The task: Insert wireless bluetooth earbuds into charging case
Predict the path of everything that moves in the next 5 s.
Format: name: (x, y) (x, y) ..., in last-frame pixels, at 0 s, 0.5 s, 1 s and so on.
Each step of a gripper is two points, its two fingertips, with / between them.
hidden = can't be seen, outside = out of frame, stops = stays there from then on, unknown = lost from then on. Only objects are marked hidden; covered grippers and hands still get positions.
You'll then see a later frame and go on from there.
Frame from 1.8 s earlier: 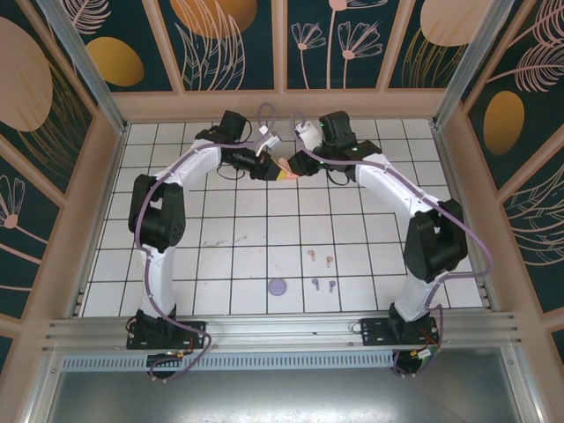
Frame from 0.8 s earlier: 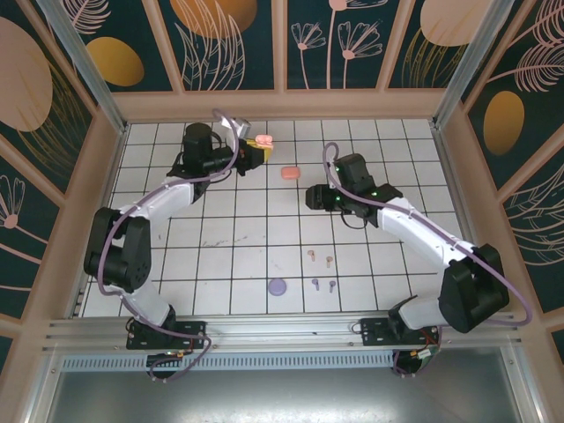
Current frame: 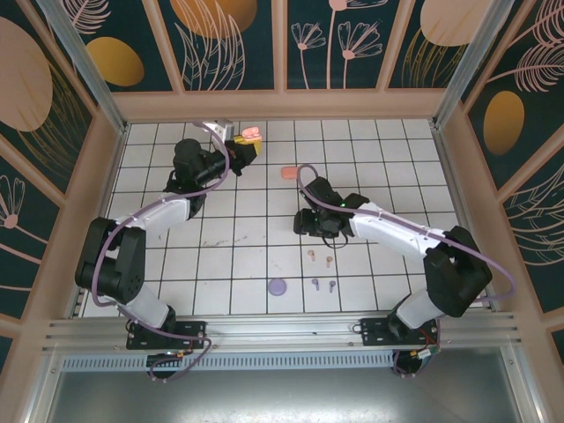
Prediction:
robot's right gripper: (299, 226)/(316, 227) (300, 234)/(316, 235) (300, 247)/(314, 247) (301, 248)/(314, 248) (304, 252)/(315, 252) (305, 252)/(316, 252) (306, 252)/(315, 252) (306, 252)/(315, 252) (306, 252)/(313, 252) (308, 252)/(311, 252) (302, 240)/(305, 240)

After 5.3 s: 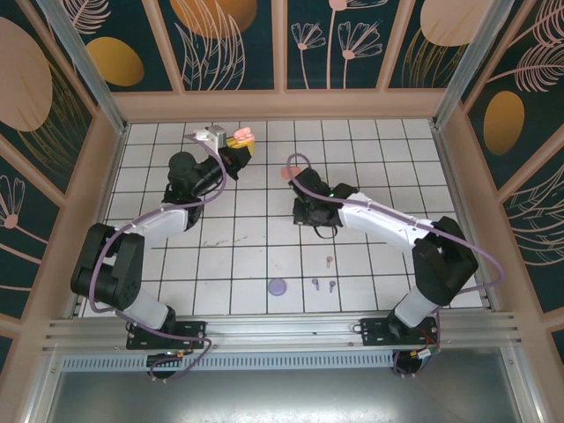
round pink charging case: (243, 136) (245, 144) (254, 145) (264, 145) (271, 147) stops
robot's left gripper: (247, 137)/(251, 139) (249, 144)/(253, 147) (257, 146)/(262, 150) (266, 144)/(270, 149) (275, 146)/(279, 151) (277, 148)/(280, 153) (277, 148)/(281, 153) (278, 150)/(281, 155) (278, 150)/(281, 155) stops
robot's right gripper: (303, 214)/(305, 214) (305, 156)/(308, 156) (298, 128)/(301, 128) (287, 131)/(289, 130) (277, 141)/(279, 139) (275, 140)/(277, 139) (273, 146)/(275, 145) (276, 145)/(277, 144) (275, 144)/(277, 143) (275, 145)/(276, 145) (275, 151)/(276, 150)

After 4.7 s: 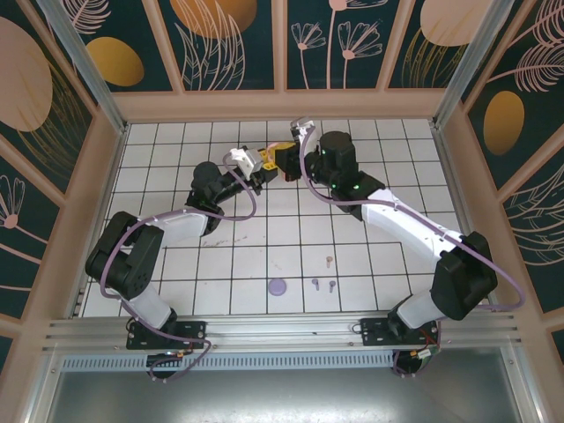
robot's right gripper: (275, 149)/(276, 148) (273, 154)/(279, 149) (287, 144)/(304, 138) (317, 184)/(334, 187) (325, 244)/(339, 249) (326, 255)/(337, 259) (322, 257)/(333, 260) (325, 258)/(333, 260) (327, 258)/(331, 259) (323, 229)/(327, 229) (319, 156)/(322, 157)

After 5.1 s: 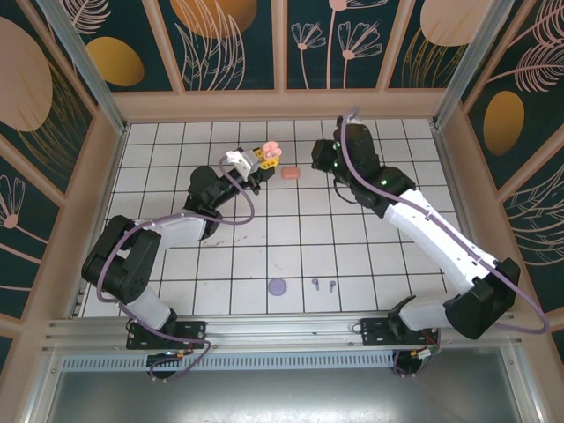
robot's left gripper: (274, 150)/(278, 155) (280, 146)/(283, 151) stops
robot's right gripper: (319, 144)/(322, 145) (305, 121)/(308, 121) (295, 127)/(298, 127) (287, 135)/(290, 134) (286, 138)/(289, 138) (286, 139)/(288, 138) (284, 139)/(286, 139) (283, 142)/(285, 141) (285, 143)/(286, 143) (282, 141)/(289, 140) (280, 135)/(296, 133)

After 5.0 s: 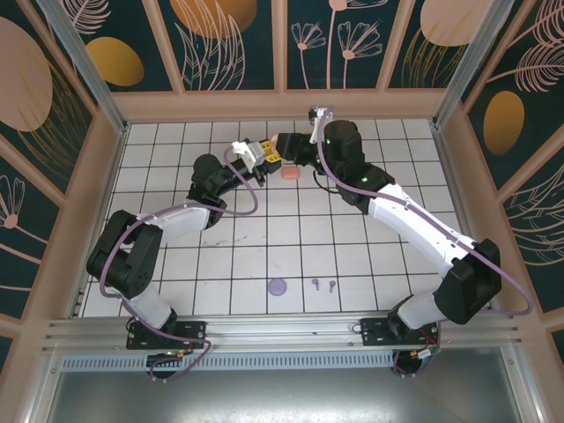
round pink charging case: (279, 143) (279, 144) (281, 144) (281, 145) (281, 146) (282, 148) (284, 154) (289, 164) (293, 173) (294, 180) (294, 185)
robot's left gripper: (283, 143)/(287, 148) (283, 144)/(287, 149) (283, 145)/(287, 150) (284, 145)/(287, 150) (284, 145)/(287, 150) (284, 147)/(288, 152) (286, 150)/(289, 155) (289, 155)/(292, 159) (297, 177)/(299, 177) (298, 183)/(300, 181) (294, 189)/(300, 185)
robot's right gripper: (280, 135)/(296, 133) (289, 121)/(305, 122) (312, 125)/(312, 125) (298, 135)/(298, 135) (293, 132)/(293, 132) (295, 122)/(295, 122) (278, 125)/(279, 125) (317, 140)/(317, 140) (339, 165)/(340, 165) (339, 164)/(340, 165) (333, 165)/(338, 167)

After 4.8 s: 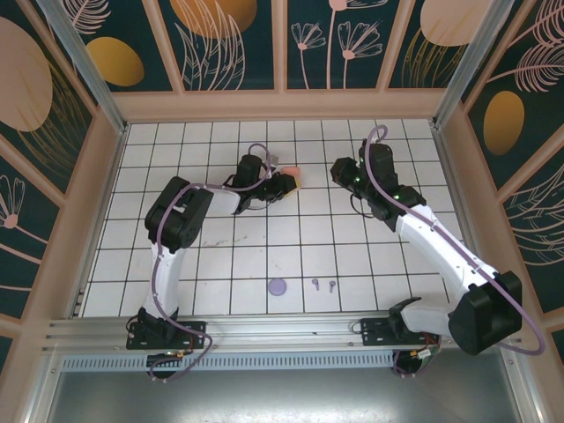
round purple charging case: (277, 286) (277, 286) (277, 286) (277, 286) (277, 286) (277, 286) (277, 286) (275, 282) (272, 273) (279, 243) (294, 200)
robot's left gripper: (297, 186)/(299, 184) (293, 187)/(303, 181) (268, 183)/(284, 178) (231, 147)/(255, 142) (196, 158)/(226, 148) (184, 170)/(211, 154) (181, 169)/(208, 152) (179, 168)/(205, 151) (182, 167)/(209, 151) (200, 169)/(225, 157) (230, 176)/(251, 172)
robot's right gripper: (336, 164)/(339, 166) (328, 165)/(336, 169) (323, 164)/(334, 169) (288, 208)/(306, 211) (272, 247)/(292, 254) (265, 264)/(286, 273) (267, 277)/(287, 286) (265, 283)/(286, 292) (269, 281)/(282, 287) (270, 231)/(281, 238) (291, 192)/(300, 201)

